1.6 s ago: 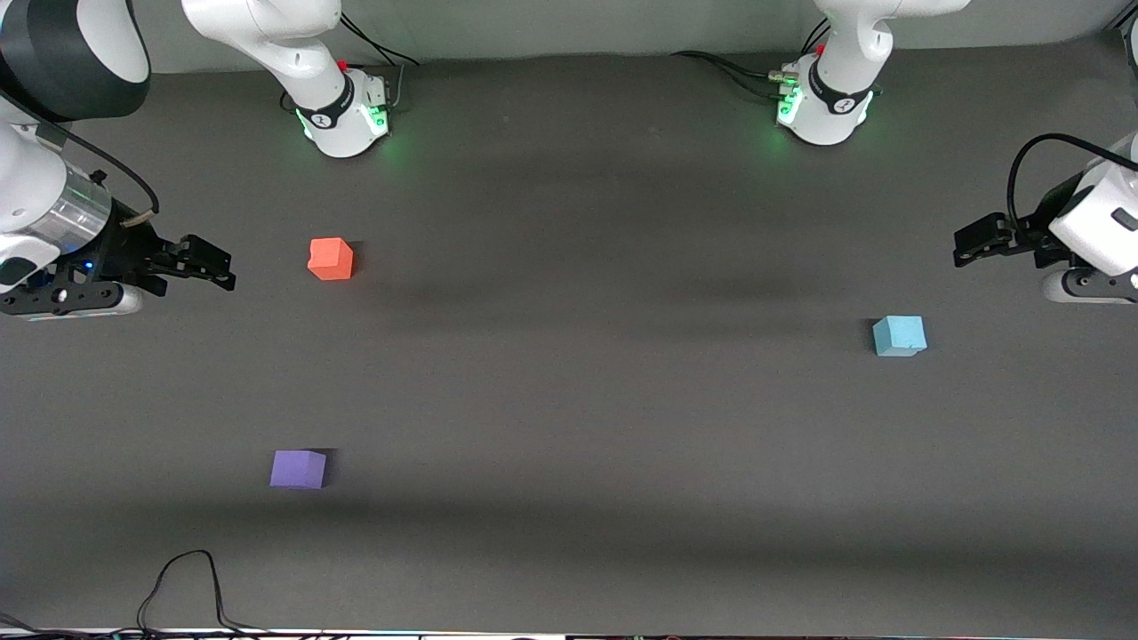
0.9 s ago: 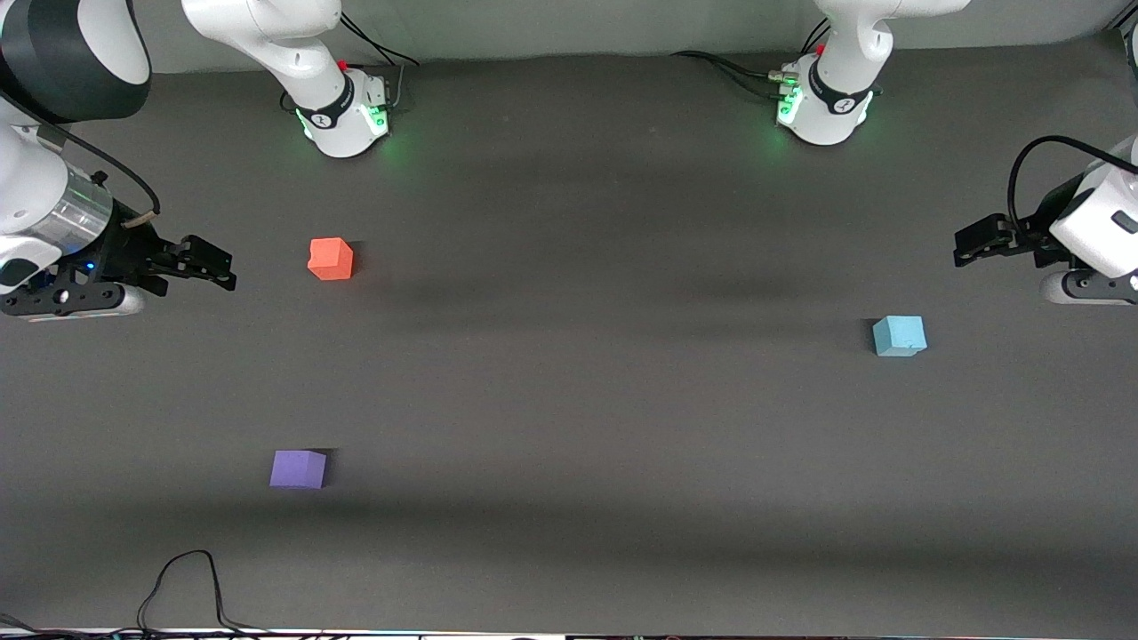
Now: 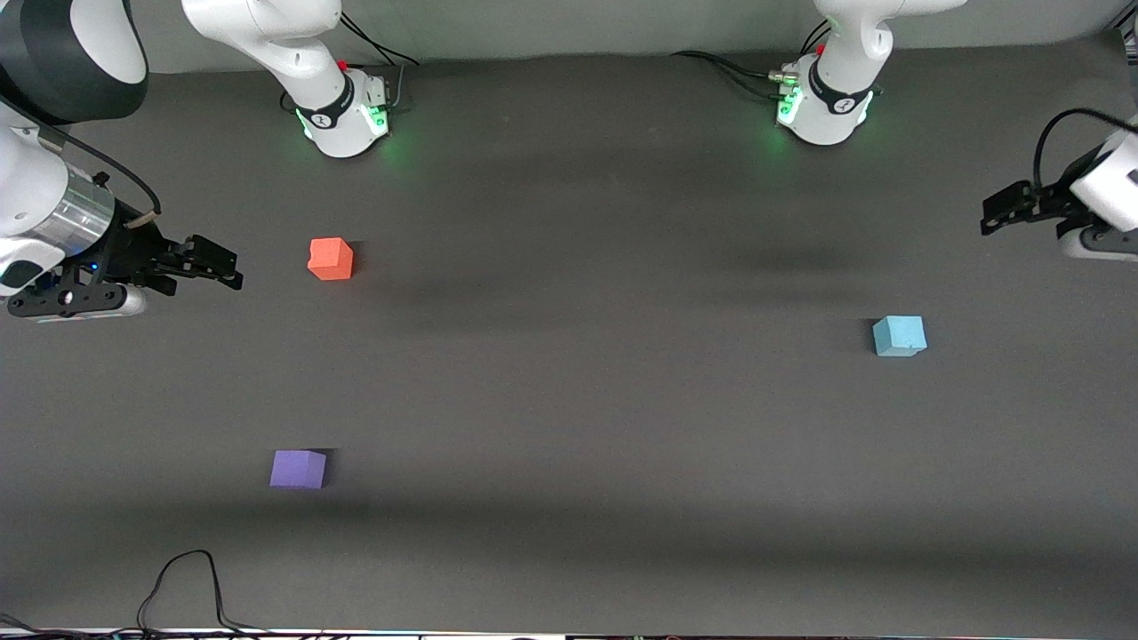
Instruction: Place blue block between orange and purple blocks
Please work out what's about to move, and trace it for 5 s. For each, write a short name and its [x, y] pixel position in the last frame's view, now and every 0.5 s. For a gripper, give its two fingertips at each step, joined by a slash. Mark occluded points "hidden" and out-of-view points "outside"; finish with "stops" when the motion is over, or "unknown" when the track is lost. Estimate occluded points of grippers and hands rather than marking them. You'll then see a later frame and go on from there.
light blue block: [900, 336] [900, 336] [900, 336] [902, 336] [917, 335] [928, 334] [727, 318] [560, 301] [534, 308] [539, 315] hidden
robot's left gripper: [985, 230]/[1055, 234] [923, 281]/[981, 286] [889, 326]/[940, 332] [877, 335]/[922, 340] [890, 340]/[920, 343] [909, 332]/[947, 333] [707, 314]/[743, 308] [536, 304]/[568, 300] [516, 310]/[544, 309] [518, 316]/[557, 314] [544, 328]/[597, 320]
robot's right gripper: [177, 289]/[238, 284] [175, 289]/[235, 284] [172, 289]/[232, 284] [170, 289]/[230, 284] [157, 290]/[218, 286] [159, 298]/[221, 294] [170, 311]/[231, 307] [150, 324]/[215, 322] [109, 331]/[179, 327] stops

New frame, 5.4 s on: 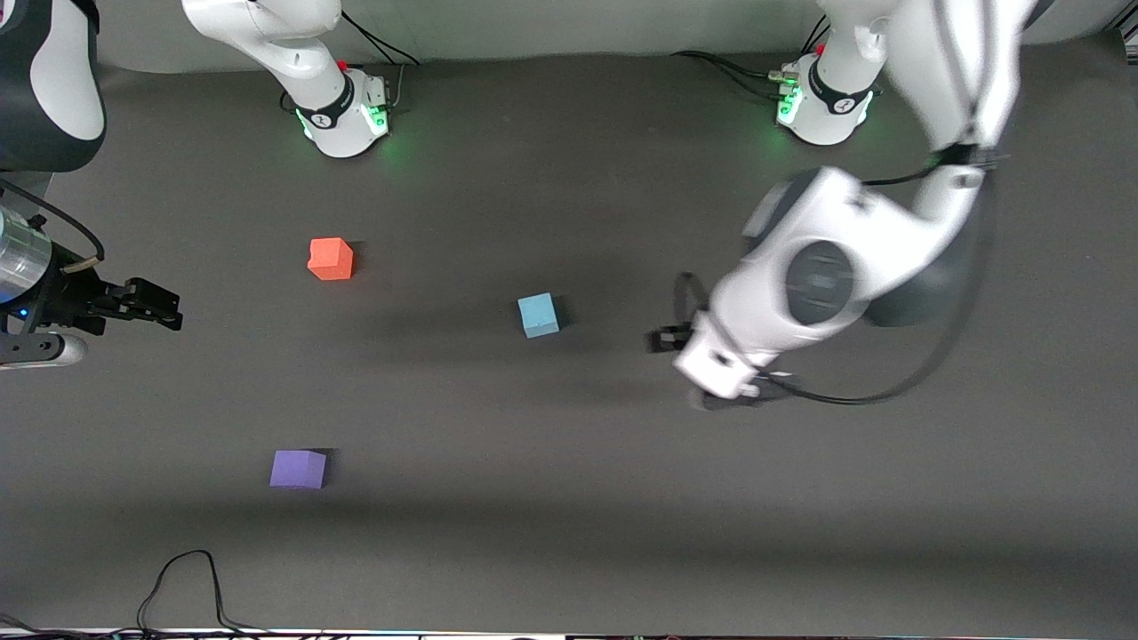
light blue block: [539, 315] [539, 315] [539, 315] [539, 315] [539, 315] [539, 315] [539, 315] [539, 315] [539, 315] [529, 314] [507, 313]
robot's left gripper: [676, 345]/[735, 335] [884, 328]/[947, 323] [964, 283]/[1035, 280] [965, 272]/[1038, 269] [960, 271]/[1035, 267] [962, 268]/[1037, 267] [965, 265]/[1041, 265] [958, 265]/[1033, 266] [956, 264]/[1031, 266] [966, 265]/[1043, 266] [965, 266]/[1041, 267]
robot's right gripper: [107, 328]/[177, 324] [145, 329]/[214, 321] [299, 296]/[364, 290] [405, 268]/[464, 265] [483, 267]/[538, 268] [507, 288]/[556, 288] [513, 299]/[560, 299] [518, 307]/[563, 305] [520, 312]/[564, 311] [529, 317]/[558, 316] [497, 312]/[530, 312]

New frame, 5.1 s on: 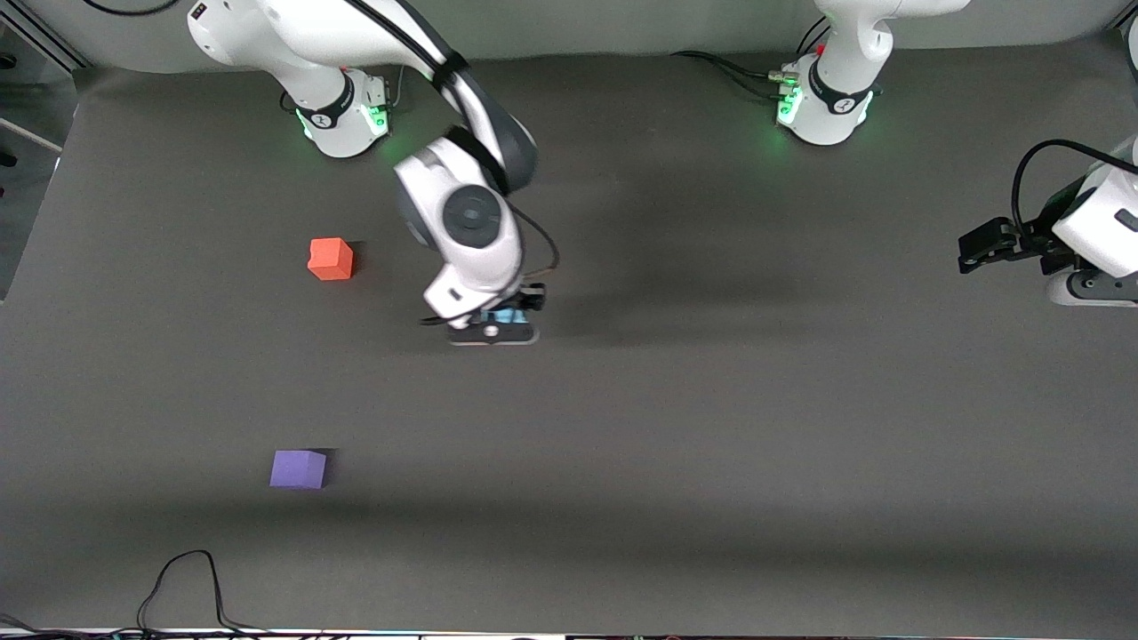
light blue block: [505, 313] [321, 311] [217, 325] [252, 330] [287, 334] [313, 345] stops
robot's right gripper: [486, 311]/[520, 311] [305, 307]/[345, 301] [207, 320]/[245, 313] [245, 329]/[278, 324] [277, 332]/[307, 329] [303, 342]/[332, 341] [315, 344]/[341, 342] [302, 346]/[344, 344] [257, 358]/[304, 351] [196, 347]/[252, 334] [160, 329]/[223, 314]

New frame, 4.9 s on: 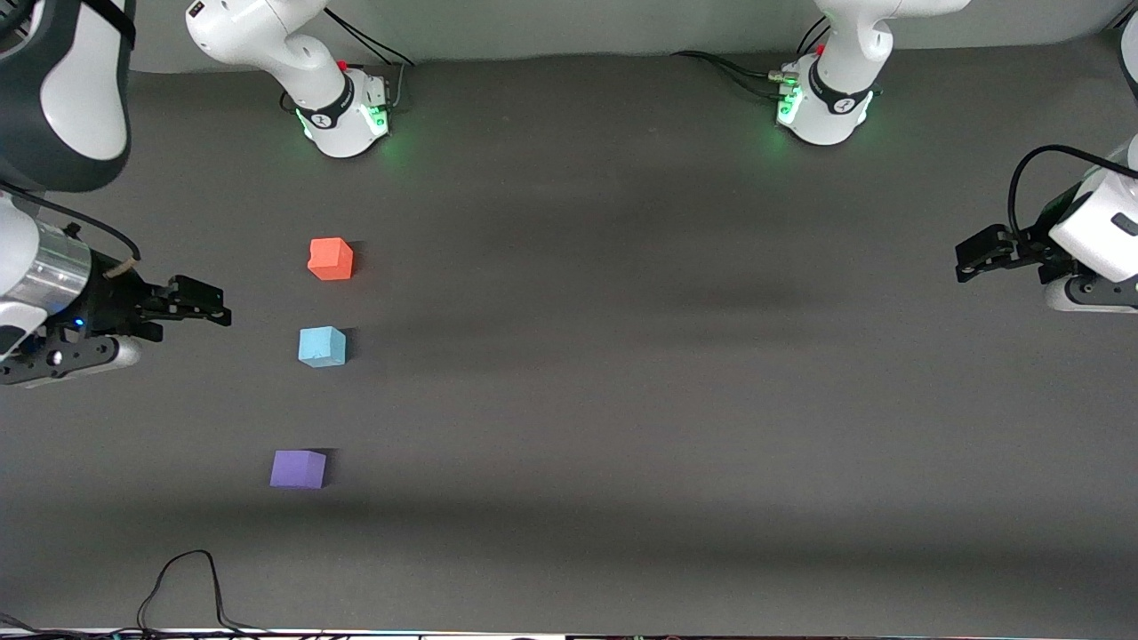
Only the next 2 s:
robot's right gripper: [164, 333]/[227, 318] [164, 323]/[230, 306] [156, 318]/[221, 300] [162, 293]/[222, 279] [189, 267]/[248, 253]

